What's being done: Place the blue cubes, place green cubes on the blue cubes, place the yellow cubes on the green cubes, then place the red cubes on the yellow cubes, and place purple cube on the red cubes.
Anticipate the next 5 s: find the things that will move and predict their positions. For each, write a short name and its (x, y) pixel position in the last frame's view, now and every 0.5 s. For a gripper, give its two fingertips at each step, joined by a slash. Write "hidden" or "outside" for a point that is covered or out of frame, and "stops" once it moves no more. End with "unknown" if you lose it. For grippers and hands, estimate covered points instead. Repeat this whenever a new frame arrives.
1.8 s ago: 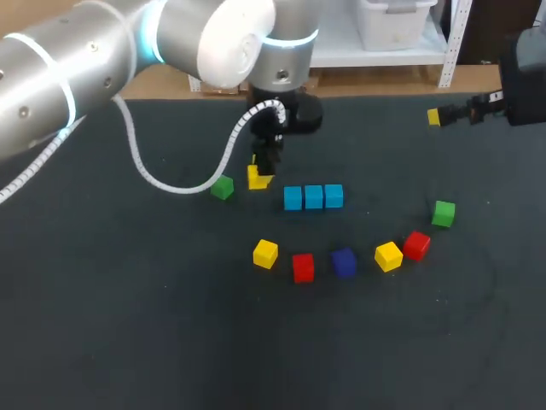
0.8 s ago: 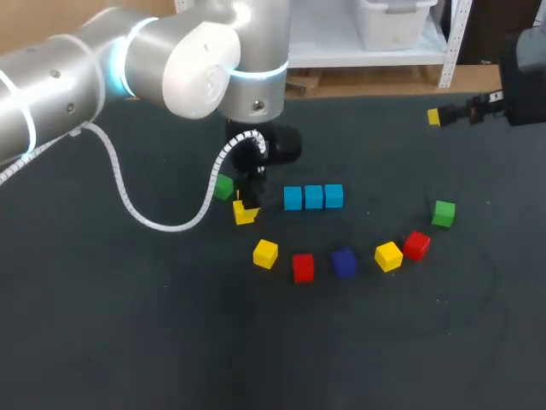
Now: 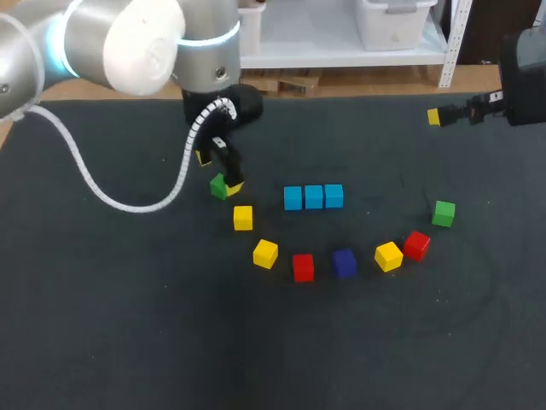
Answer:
green cube: (222, 187) (221, 187) (220, 186) (218, 184) (223, 183) (229, 184) (228, 183) (236, 173) (244, 163) (282, 168) (294, 179)
robot's left gripper: (208, 163)/(231, 191) (205, 164)/(235, 187) (206, 172)/(228, 186) (205, 169)/(216, 177) (227, 174)/(234, 185) (202, 152)/(229, 176) (209, 165)/(239, 187) (213, 170)/(224, 178) (244, 154)/(249, 164) (286, 158)/(285, 170) (298, 171)/(299, 183)

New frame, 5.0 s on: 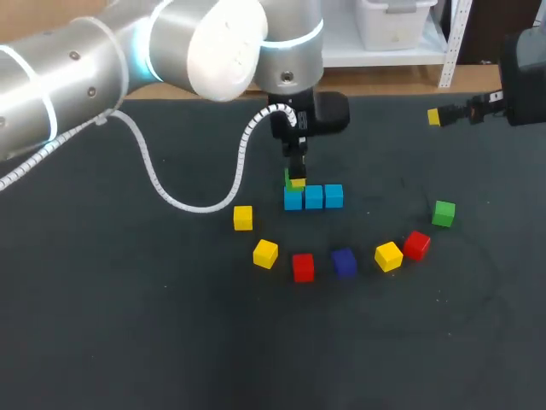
robot's left gripper: (298, 171)/(299, 183) (306, 175)/(306, 186) (303, 174)/(304, 186) (304, 174)/(305, 186) (303, 174)/(304, 189) (300, 159)/(304, 185) (274, 125)/(285, 156) (245, 127)/(261, 161) (275, 147)/(280, 184) (294, 164)/(297, 197) (299, 175)/(300, 192)

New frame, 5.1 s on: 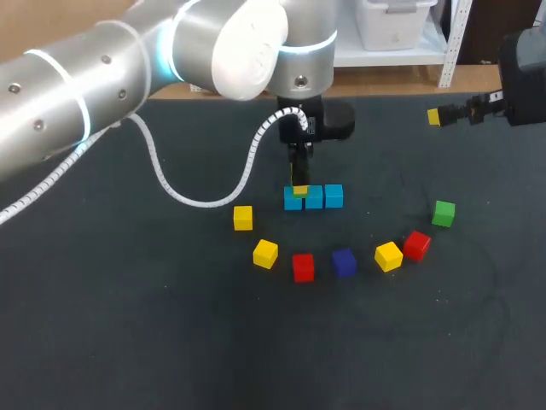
robot's left gripper: (299, 177)/(300, 190) (299, 175)/(301, 190) (300, 176)/(301, 187) (300, 176)/(301, 188) (299, 175)/(300, 189) (300, 169)/(302, 196) (299, 137)/(309, 171) (245, 90)/(272, 123) (170, 90)/(214, 111) (127, 108)/(177, 116) (120, 96)/(169, 106)

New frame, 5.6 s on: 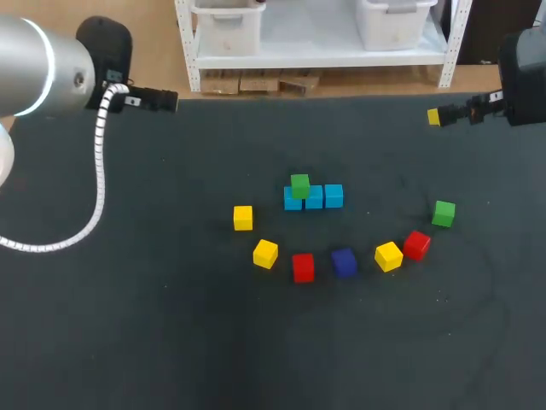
green cube: (444, 214) (444, 214) (444, 214) (444, 214) (444, 214) (444, 214) (443, 214) (435, 208) (395, 181) (365, 168) (350, 175)
robot's right gripper: (433, 119)/(471, 108) (433, 119)/(471, 108) (438, 143)/(472, 118) (468, 201)/(485, 162) (468, 228)/(465, 185) (454, 235)/(451, 198) (449, 225)/(447, 207) (445, 209)/(444, 197) (404, 163)/(400, 149) (366, 172)/(362, 159) (343, 188)/(339, 175)

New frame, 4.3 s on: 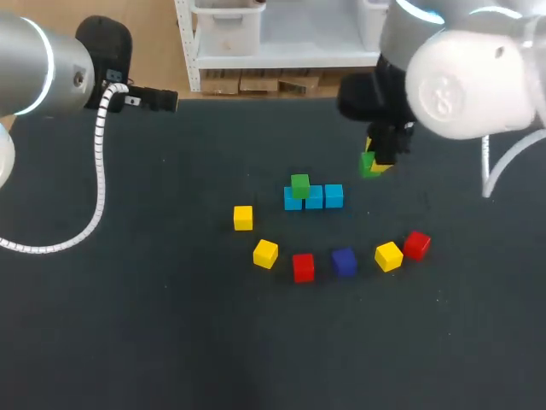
green cube: (371, 165) (356, 172) (341, 179) (329, 184) stops
robot's right gripper: (377, 168)/(373, 154) (352, 178)/(348, 165) (337, 191)/(335, 179) (332, 188)/(330, 176) (330, 188)/(328, 176) (331, 188)/(329, 176) (331, 189)/(329, 177) (331, 192)/(328, 176) (335, 201)/(329, 166) (335, 200)/(331, 162) (336, 199)/(332, 161)

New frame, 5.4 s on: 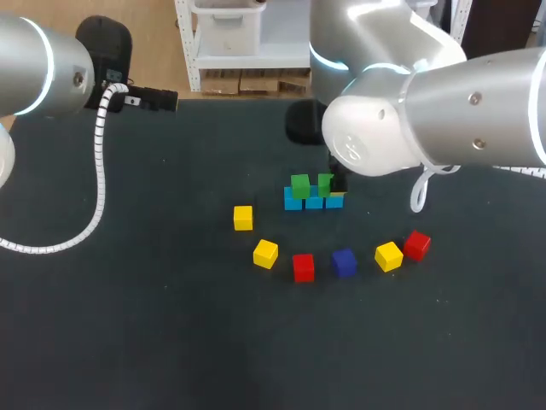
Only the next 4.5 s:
robot's right gripper: (337, 193)/(334, 155) (339, 190)/(336, 153) (338, 193)/(335, 155) (357, 182)/(356, 145) (379, 202)/(368, 160) (407, 243)/(390, 199) (394, 243)/(385, 197) (415, 166)/(429, 126) (442, 111)/(474, 83) (467, 95)/(505, 70)

